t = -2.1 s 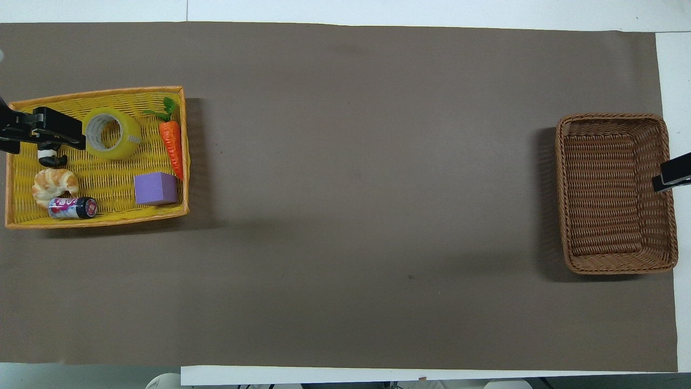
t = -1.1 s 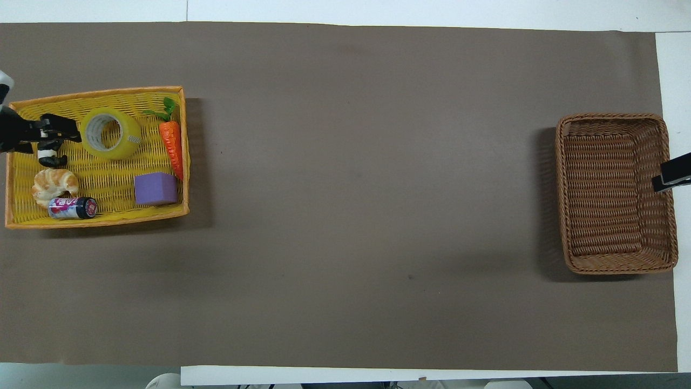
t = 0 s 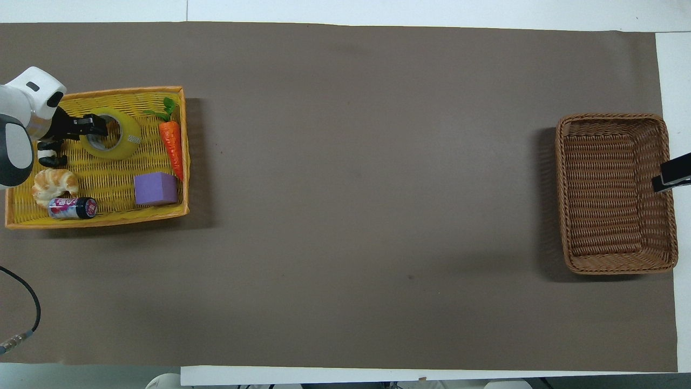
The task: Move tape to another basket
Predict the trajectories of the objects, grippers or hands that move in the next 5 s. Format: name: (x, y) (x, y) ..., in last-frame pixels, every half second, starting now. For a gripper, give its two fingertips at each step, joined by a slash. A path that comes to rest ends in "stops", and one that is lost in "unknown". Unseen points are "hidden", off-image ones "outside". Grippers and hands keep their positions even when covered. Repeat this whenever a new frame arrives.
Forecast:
yellow tape roll: (111, 134) (118, 133) (121, 129) (150, 92) (280, 109) (300, 118) (304, 121) (311, 125) (315, 128) stops
robot's left gripper: (102, 131)/(76, 135) (106, 137)/(97, 138) (108, 135)/(99, 137) (139, 100)/(130, 104) (270, 122)/(261, 126) (286, 129)/(278, 134) (292, 133)/(283, 138) (299, 137)/(291, 141) (301, 137)/(292, 141) stops
robot's right gripper: outside/(658, 184) outside/(658, 184) outside/(658, 184) outside/(655, 184) (651, 159)/(608, 154) (506, 111)/(485, 87) (411, 103)/(392, 74) (375, 116)/(356, 91) (350, 125)/(330, 106) (340, 135)/(323, 118) (341, 138)/(325, 121)

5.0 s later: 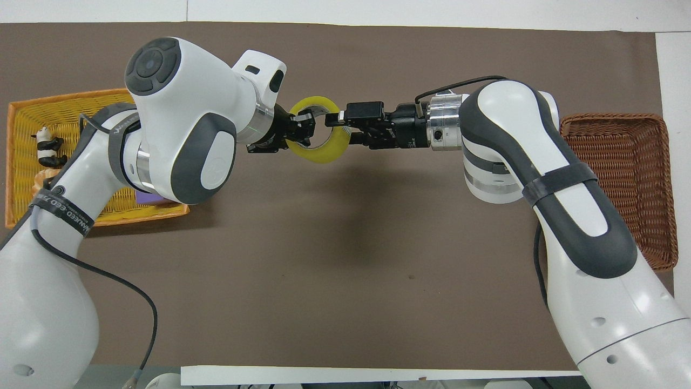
yellow tape roll: (318, 130) (318, 130) (318, 130) (319, 130) (319, 129) (329, 125) (455, 131) (583, 174) (617, 206) (610, 209) (607, 207)
robot's left gripper: (305, 139)/(296, 143) (305, 140)/(296, 144) (305, 140)/(296, 144) (305, 140)/(296, 144) (306, 134)/(274, 147) (190, 105)/(146, 125) (37, 117)/outside (39, 120)/outside (36, 134)/outside (49, 136)/outside (57, 137)/outside
robot's right gripper: (341, 138)/(325, 121) (334, 135)/(324, 125) (334, 135)/(324, 125) (334, 135)/(324, 125) (336, 134)/(326, 124) (338, 133)/(329, 123) (476, 123)/(475, 113) (621, 190)/(624, 187) (631, 204)/(632, 203) (627, 206)/(627, 207) (619, 205)/(619, 207)

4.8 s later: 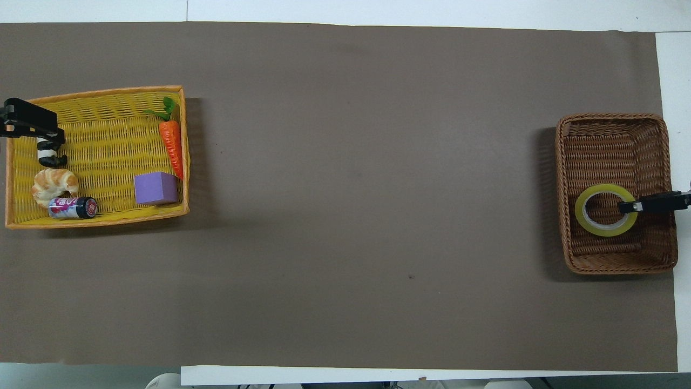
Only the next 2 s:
robot's right gripper: (618, 207)/(619, 208) (623, 193)/(620, 199) (668, 147)/(642, 169) (679, 150)/(630, 157) outside/(653, 179)

